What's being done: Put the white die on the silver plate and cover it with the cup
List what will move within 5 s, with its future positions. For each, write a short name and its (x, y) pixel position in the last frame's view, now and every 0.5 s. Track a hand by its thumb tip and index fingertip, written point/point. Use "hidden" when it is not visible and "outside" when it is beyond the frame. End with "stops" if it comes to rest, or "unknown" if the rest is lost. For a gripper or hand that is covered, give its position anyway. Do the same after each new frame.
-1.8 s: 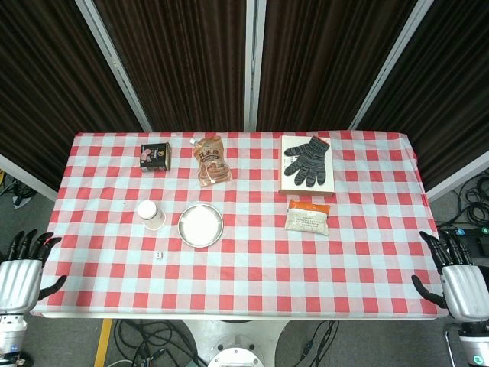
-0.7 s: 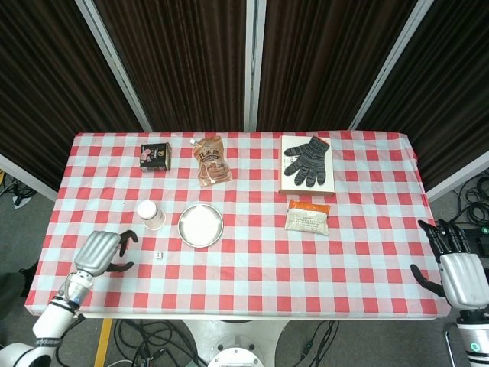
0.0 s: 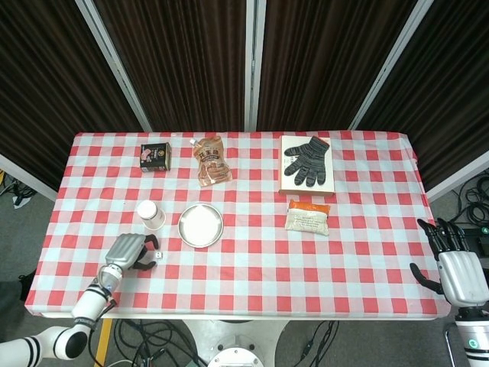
white die: (159, 255) (159, 255) (181, 243) (202, 231) (216, 226) (216, 226) (216, 226) (216, 226) (216, 226) (216, 226) hidden
white paper cup: (151, 215) (151, 215) (151, 215) (151, 215) (151, 215) (151, 215) (151, 215) (154, 217) (175, 222) (203, 224) (206, 222)
left robot hand: (155, 263)/(157, 248) (160, 260)/(160, 252) (180, 247)/(183, 238) (195, 236)/(199, 223) (178, 230)/(182, 202) (148, 228)/(143, 197) (153, 226)/(146, 196) (160, 225)/(155, 203) (181, 227)/(177, 209) (210, 231)/(207, 211) (212, 228)/(210, 210)

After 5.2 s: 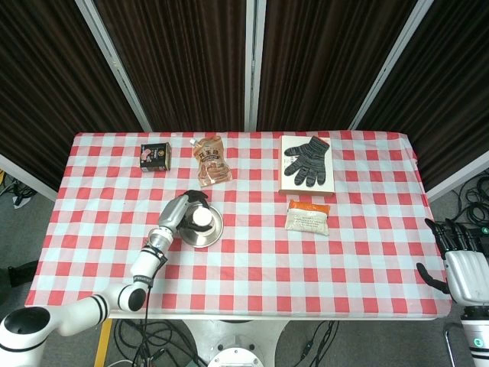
white paper cup: (204, 221) (196, 220) (191, 216) (198, 222) (201, 226) (200, 224) (202, 223) (201, 223) (192, 216) (200, 222) (187, 213)
left robot hand: (211, 227)/(208, 209) (203, 225)/(199, 207) (198, 221)/(194, 203) (205, 228)/(202, 210) (208, 233)/(205, 214) (208, 232)/(205, 213) (209, 232)/(206, 213) (209, 231)/(206, 213) (200, 221)/(196, 203) (208, 229)/(205, 211) (196, 217)/(191, 200)

